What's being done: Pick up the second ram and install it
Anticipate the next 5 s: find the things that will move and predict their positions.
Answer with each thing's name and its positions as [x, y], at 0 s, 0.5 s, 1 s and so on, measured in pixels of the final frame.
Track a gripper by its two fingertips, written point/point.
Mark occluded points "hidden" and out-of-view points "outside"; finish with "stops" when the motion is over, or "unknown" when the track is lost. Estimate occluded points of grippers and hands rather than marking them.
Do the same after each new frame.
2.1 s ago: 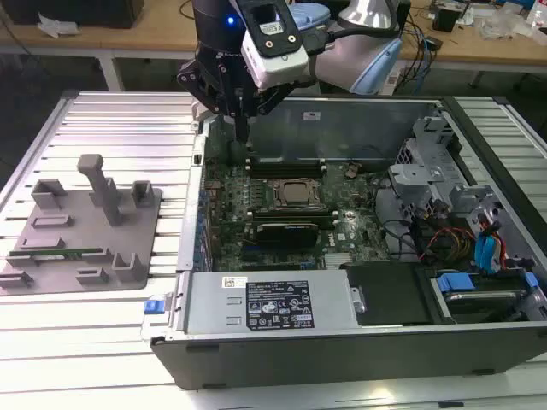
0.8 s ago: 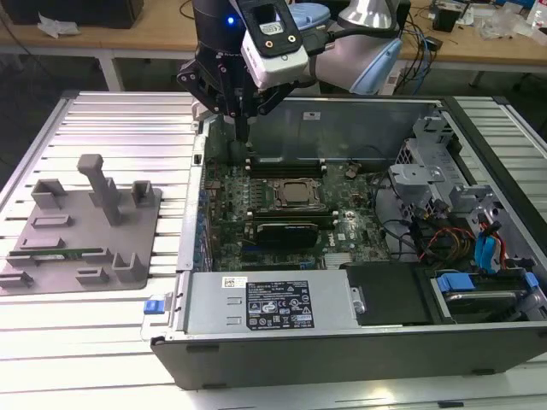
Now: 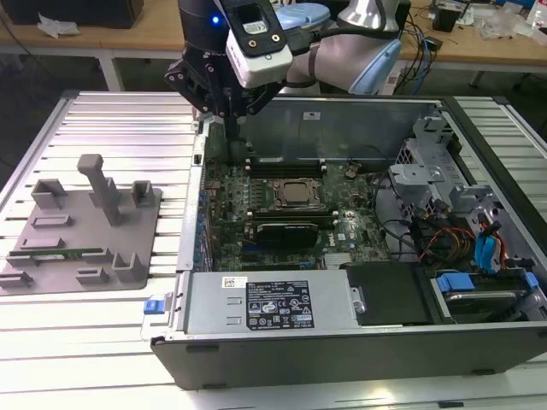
gripper: [230, 154]/[230, 154] [223, 154]/[223, 154] [218, 154]/[218, 154] [214, 154]/[214, 154] [205, 155]/[205, 155] [199, 155]/[199, 155] [191, 155]/[191, 155] [184, 155]/[184, 155] [179, 156]/[179, 156] [172, 156]/[172, 156] [166, 157]/[166, 157]

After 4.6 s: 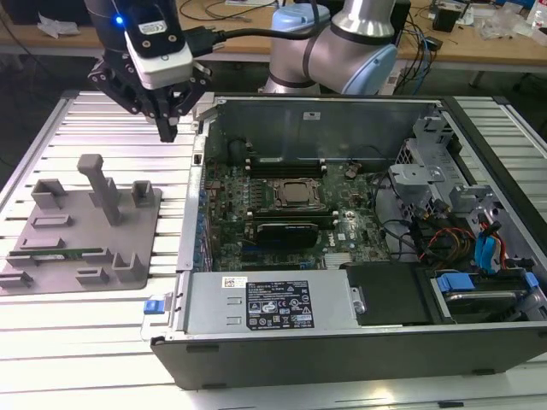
gripper: [171, 156]/[171, 156] [164, 157]/[164, 157] [153, 158]/[153, 158] [145, 158]/[145, 158] [137, 159]/[137, 159] [126, 160]/[126, 160] [114, 161]/[114, 161] [102, 162]/[102, 162] [90, 165]/[90, 165] [81, 168]/[81, 168] [74, 171]/[74, 171]

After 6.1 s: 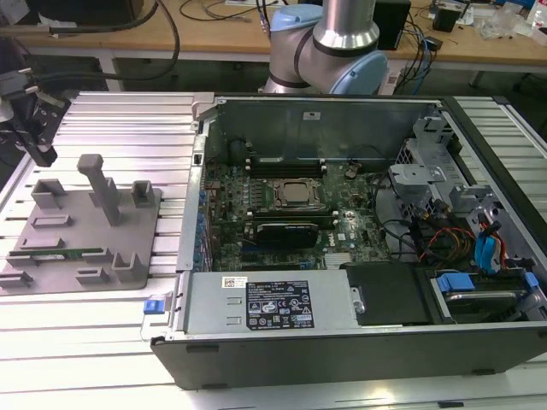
gripper: [55, 181]/[55, 181] [52, 188]/[52, 188] [51, 192]/[51, 192] [50, 196]/[50, 196] [47, 202]/[47, 202] [46, 209]/[46, 209] stops

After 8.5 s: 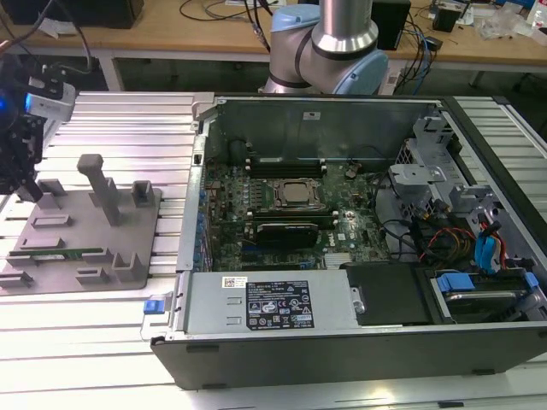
gripper: [41, 216]/[41, 216] [40, 217]/[40, 217] [41, 219]/[41, 219] [42, 221]/[42, 221] [43, 229]/[43, 229] [44, 233]/[44, 233] [43, 235]/[43, 235] [42, 237]/[42, 237] stops

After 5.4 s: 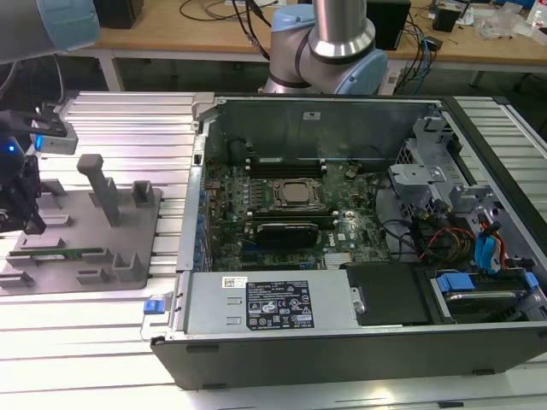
gripper: [44, 248]/[44, 248] [45, 254]/[45, 254] [48, 259]/[48, 259] [49, 260]/[49, 260] [50, 255]/[47, 265] [53, 256]/[49, 270] [56, 260]/[52, 274] [56, 260]/[52, 274] [55, 264]/[54, 270] stops

